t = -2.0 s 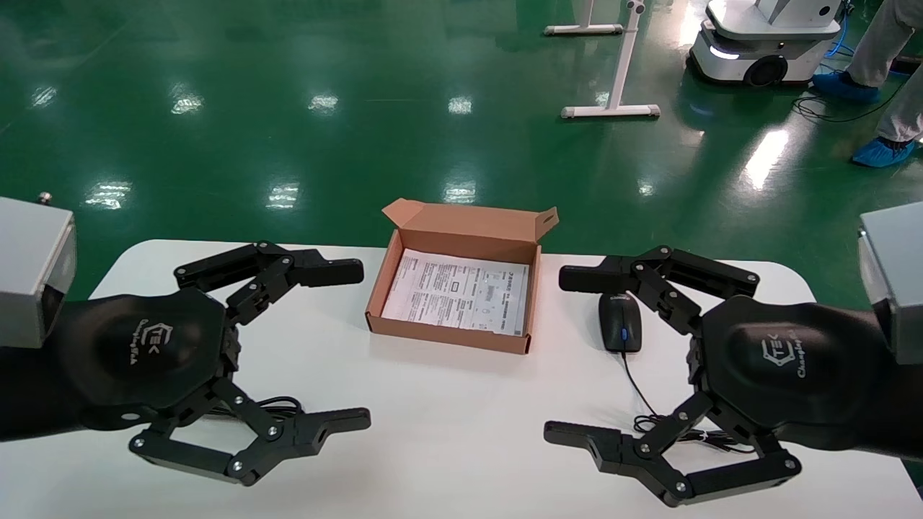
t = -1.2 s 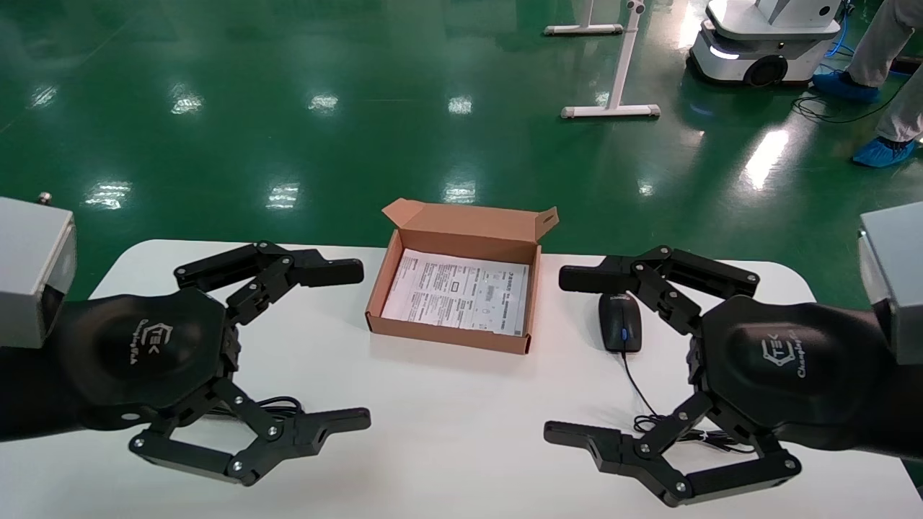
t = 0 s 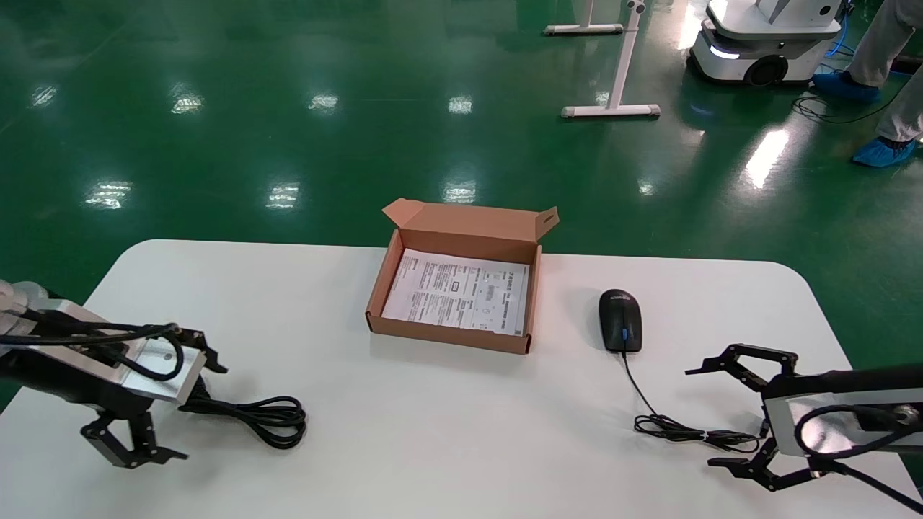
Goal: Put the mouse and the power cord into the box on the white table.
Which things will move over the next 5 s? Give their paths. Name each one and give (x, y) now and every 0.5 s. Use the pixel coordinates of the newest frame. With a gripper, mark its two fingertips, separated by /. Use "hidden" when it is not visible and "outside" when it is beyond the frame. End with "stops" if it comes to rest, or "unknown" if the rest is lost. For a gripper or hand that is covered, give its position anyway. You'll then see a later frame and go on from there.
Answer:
black wired mouse: (620, 321) (620, 321) (620, 321) (620, 321) (616, 316) (607, 294) (583, 278) (498, 283) (412, 289) (399, 288) (405, 286)
black coiled power cord: (251, 417) (251, 417) (251, 417) (251, 417) (251, 417) (246, 309) (248, 210) (277, 141) (306, 71) (316, 85) (335, 113)
robot's left gripper: (196, 453)/(232, 386) (183, 450)/(222, 388) (202, 440)/(235, 380) (207, 437)/(235, 384) (217, 427)/(233, 398) (225, 380)/(230, 371) (236, 190)/(238, 184) (297, 58)/(297, 51) (287, 52)/(288, 45) (288, 80)/(289, 73) (302, 102)/(303, 96)
robot's right gripper: (719, 454)/(700, 383) (723, 454)/(700, 388) (717, 451)/(695, 386) (712, 446)/(693, 390) (702, 434)/(692, 403) (690, 390)/(687, 380) (641, 199)/(641, 193) (514, 176)/(514, 171) (470, 233)/(469, 228) (473, 274)/(472, 269) (476, 275)/(474, 260)

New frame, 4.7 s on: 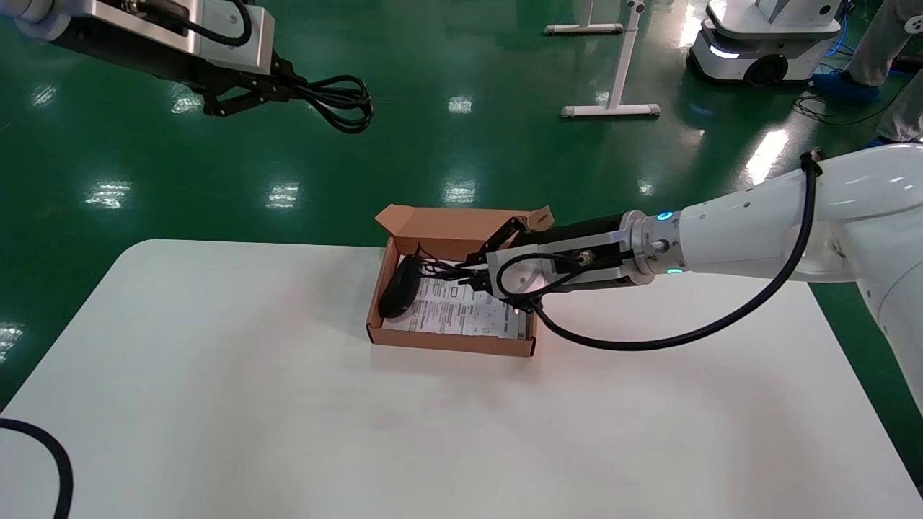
black wired mouse: (401, 287) (408, 285) (415, 282) (420, 281) (420, 281) (418, 283) (414, 287) stops
black coiled power cord: (319, 98) (346, 122) (373, 147) (414, 187) (463, 240) (481, 268) (476, 286) (473, 290) stops
robot's left gripper: (293, 91)/(294, 85) (308, 101)/(309, 95) (336, 103)/(337, 97) (397, 187)/(398, 182) (448, 236)/(449, 231) (459, 257)/(460, 252) (465, 269)/(467, 260) (486, 301)/(486, 270) (477, 315)/(465, 256) (422, 336)/(408, 252) (346, 407)/(346, 289)
robot's right gripper: (473, 276)/(472, 269) (485, 259)/(482, 236) (525, 201)/(526, 153) (635, 189)/(647, 127) (694, 205)/(709, 143) (705, 213)/(721, 151) (690, 219)/(708, 157) (655, 212)/(681, 148) (624, 223)/(653, 155) (593, 281)/(617, 199) (575, 411)/(581, 293)

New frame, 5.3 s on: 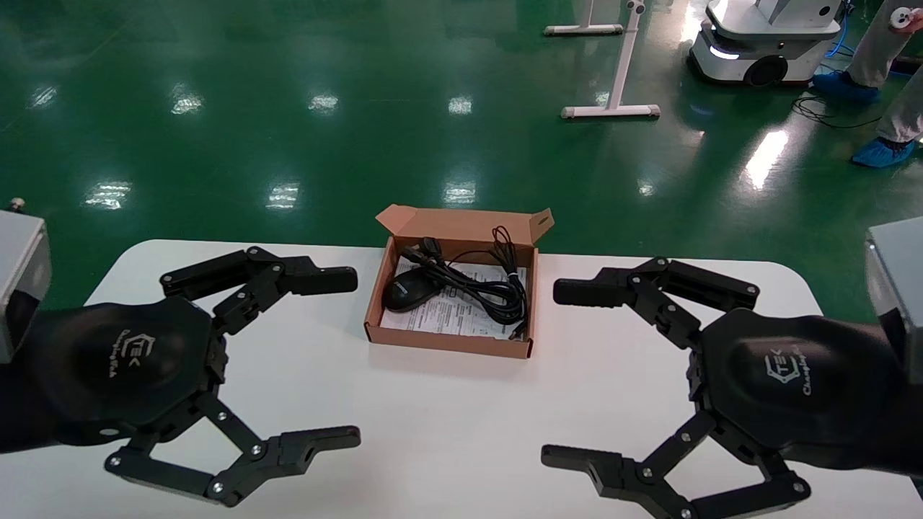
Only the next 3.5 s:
robot's left gripper: (333, 424)/(337, 298) (342, 412)/(343, 291) stops
robot's right gripper: (574, 437)/(577, 310) (575, 419)/(581, 298) stops

